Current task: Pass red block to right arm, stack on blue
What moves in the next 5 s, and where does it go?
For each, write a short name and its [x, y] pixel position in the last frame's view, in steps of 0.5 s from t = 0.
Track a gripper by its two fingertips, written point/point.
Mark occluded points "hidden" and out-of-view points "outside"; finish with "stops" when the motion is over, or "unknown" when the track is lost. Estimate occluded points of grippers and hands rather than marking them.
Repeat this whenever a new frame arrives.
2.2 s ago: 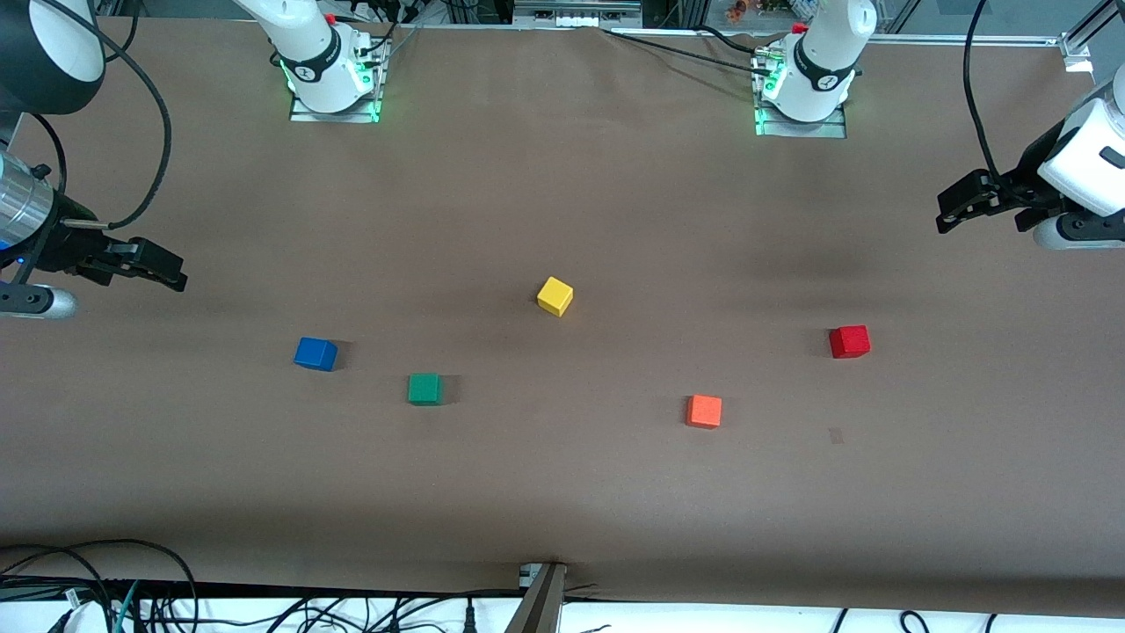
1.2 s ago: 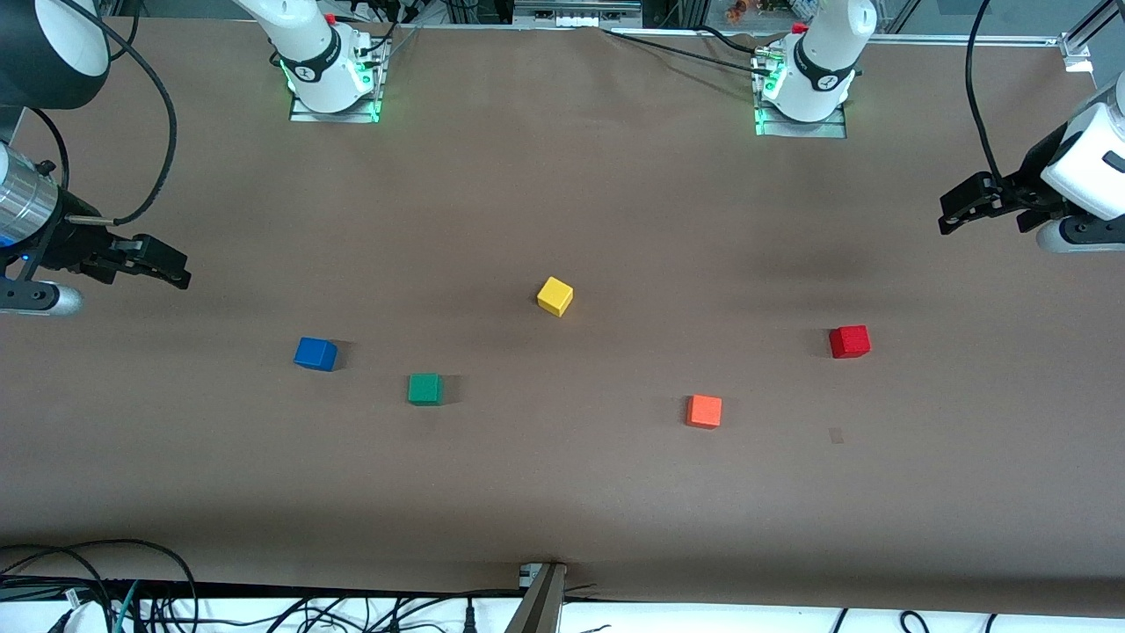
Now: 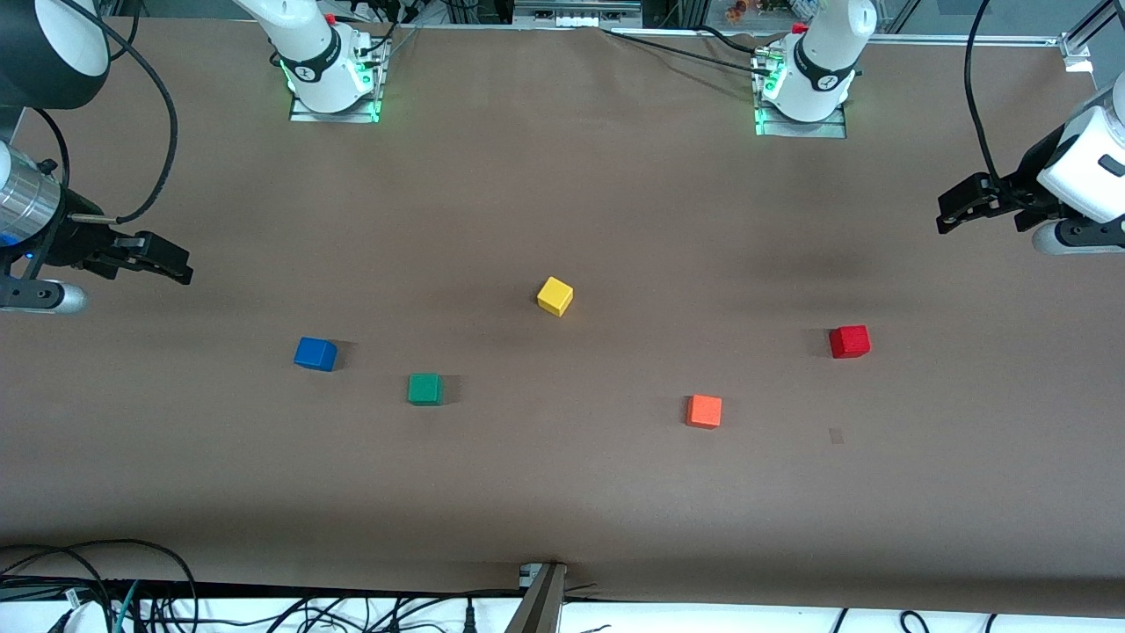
robot's left gripper: [941, 226]/[1013, 223] [941, 226]/[1013, 223] [941, 226]/[1013, 224] [947, 236]/[1020, 234] [929, 253]/[998, 251] [906, 289]/[967, 285] [883, 325]/[938, 322] [861, 347]/[913, 345] [851, 353]/[899, 351] [841, 349]/[888, 348] [836, 342]/[882, 341]

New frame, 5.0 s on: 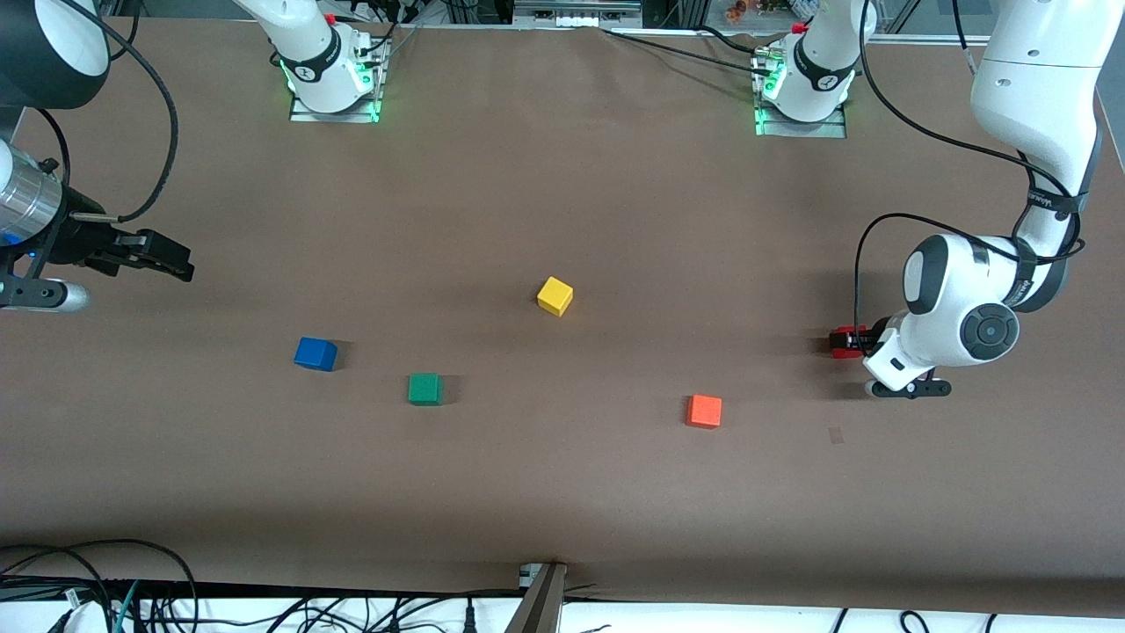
red block: [851, 341] [850, 347] [849, 353] [848, 347] [837, 323] [780, 319] [722, 315] [662, 308] [588, 284] [556, 284] [549, 287]
robot's left gripper: [836, 342]/[882, 341] [841, 341]/[868, 341] [842, 347]/[869, 349] [829, 343]/[859, 351] [831, 312]/[862, 325] [795, 309]/[814, 335] [747, 309]/[751, 343] [674, 292]/[668, 328] [587, 266]/[579, 304] [562, 267]/[556, 306] [556, 268]/[550, 307]
robot's right gripper: [121, 269]/[187, 274] [122, 267]/[188, 272] [121, 265]/[188, 271] [125, 262]/[192, 267] [153, 252]/[214, 254] [252, 240]/[294, 235] [317, 248]/[339, 242] [395, 270]/[403, 272] [492, 293]/[498, 300] [503, 298]/[506, 308] [514, 290]/[520, 299]

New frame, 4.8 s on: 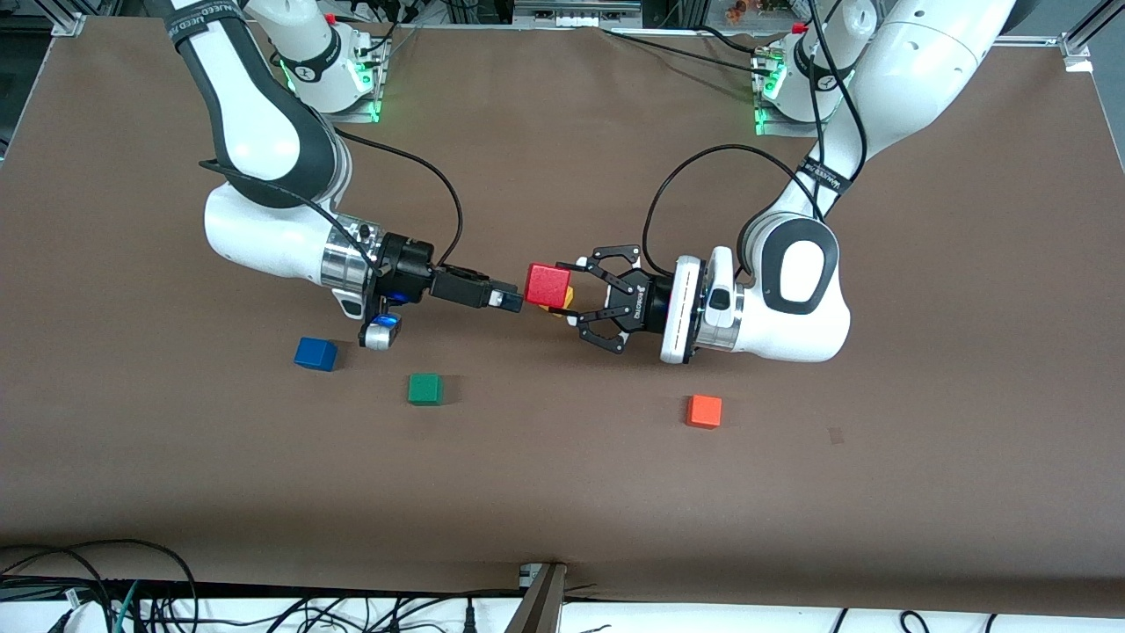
red block: [548, 287] [550, 288] [552, 292] [552, 292] [547, 297] [517, 295] [441, 302] [330, 315] [302, 342] stops
robot's left gripper: [556, 268]/[550, 307] [558, 270]/[552, 308] [560, 272]/[554, 310] [560, 274]/[554, 312] [578, 266]/[569, 330] [655, 287]/[646, 351] [752, 284]/[742, 345] [842, 275]/[840, 337] [894, 199]/[931, 260] [952, 196]/[1017, 236] [963, 189]/[1036, 221]
robot's right gripper: [515, 294]/[520, 303] [524, 280]/[532, 287] [537, 273]/[546, 279] [543, 279]/[549, 282] [538, 283]/[544, 286] [510, 285]/[524, 282] [425, 297]/[449, 290] [308, 310]/[337, 305] [285, 336]/[315, 337] stops

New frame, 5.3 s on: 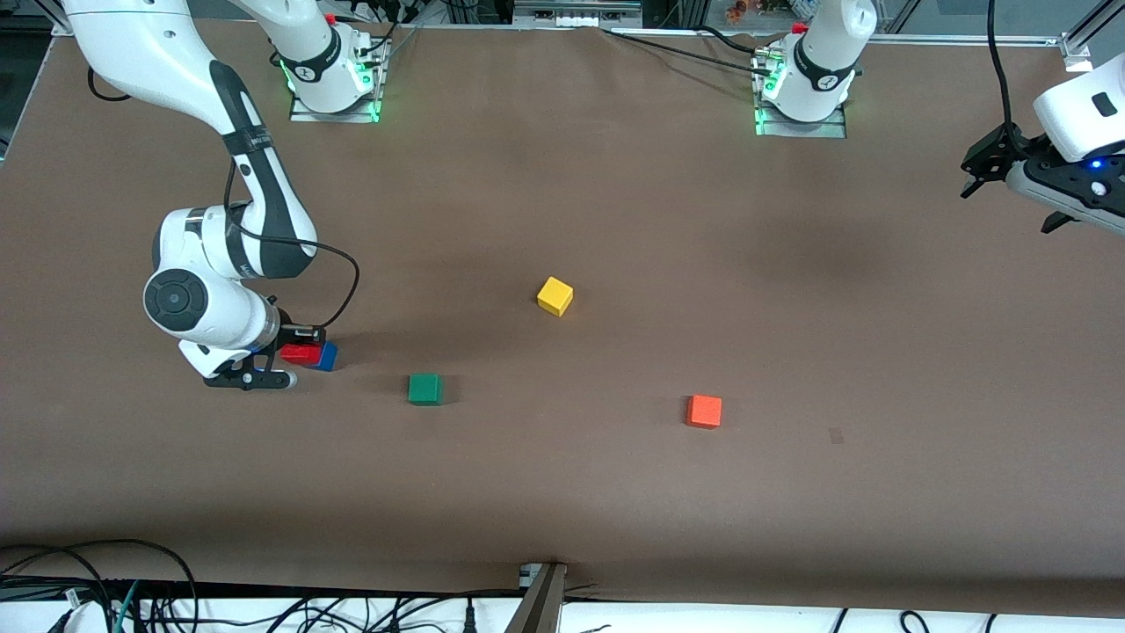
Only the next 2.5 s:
robot's left gripper: [968, 194]/[1042, 225] [964, 206]/[1040, 213] [964, 204]/[1034, 207] [933, 199]/[1003, 200] [930, 209]/[998, 209] [923, 211]/[992, 212]
robot's right gripper: [282, 339]/[316, 340] [264, 332]/[314, 334] [192, 300]/[255, 304] [105, 230]/[179, 237] [90, 195]/[156, 205] [117, 178]/[178, 187]

